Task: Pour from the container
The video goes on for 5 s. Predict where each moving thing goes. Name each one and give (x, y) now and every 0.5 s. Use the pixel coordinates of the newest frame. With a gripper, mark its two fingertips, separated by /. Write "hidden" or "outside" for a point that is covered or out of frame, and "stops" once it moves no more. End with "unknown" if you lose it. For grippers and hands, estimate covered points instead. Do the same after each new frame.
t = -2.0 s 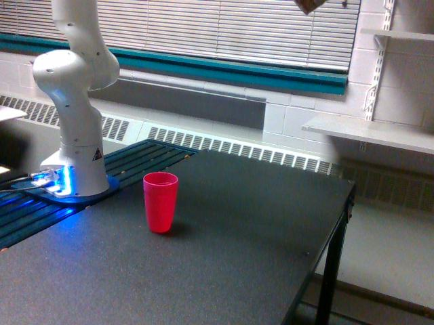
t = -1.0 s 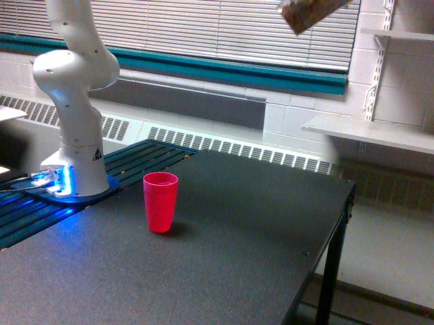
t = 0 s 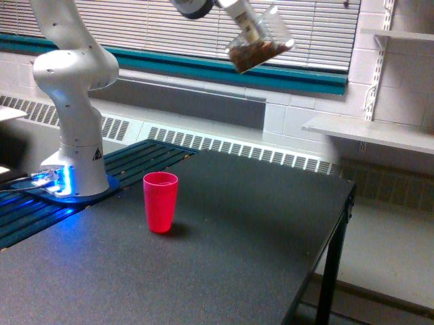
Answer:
clear plastic cup: (261, 41) (237, 72) (220, 72) (205, 83) (195, 89) (186, 95) (178, 101) (171, 105) (171, 109) (173, 109) (160, 114)
brown snack pieces: (256, 55) (229, 87) (210, 87) (196, 95) (187, 102) (180, 108) (173, 113) (167, 115) (167, 119) (169, 119) (159, 122)
gripper: (257, 50)/(258, 51) (233, 82)/(234, 82) (216, 82)/(218, 82) (202, 91)/(204, 91) (183, 95)/(186, 95) (182, 102)/(184, 102) (175, 109)/(177, 109) (166, 112)/(169, 112) (171, 115)/(173, 114) (171, 114)/(173, 114) (156, 120)/(158, 119)

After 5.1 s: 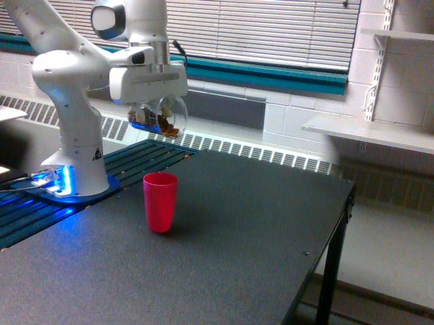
clear plastic cup: (158, 115) (157, 120) (157, 125) (154, 130) (148, 133) (148, 133) (149, 133) (146, 138) (142, 144) (141, 147) (143, 148)
brown snack pieces: (157, 123) (156, 128) (156, 132) (154, 137) (150, 143) (153, 146) (156, 151) (153, 157) (148, 164) (146, 169) hidden
gripper: (154, 121)/(157, 120) (151, 127)/(153, 126) (156, 127)/(158, 127) (151, 132)/(154, 132) (143, 136)/(146, 136) (143, 136)/(146, 135) (144, 136)/(146, 135) (142, 137)/(145, 137) (138, 143)/(140, 142) (135, 147)/(138, 146) (135, 149)/(138, 149)

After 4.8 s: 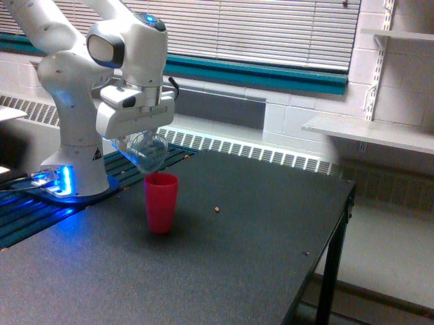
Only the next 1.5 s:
clear plastic cup: (142, 148) (144, 150) (149, 148) (152, 144)
gripper: (136, 148)/(138, 147) (138, 150)/(141, 149) (143, 149)/(146, 148) (146, 144)/(149, 143)

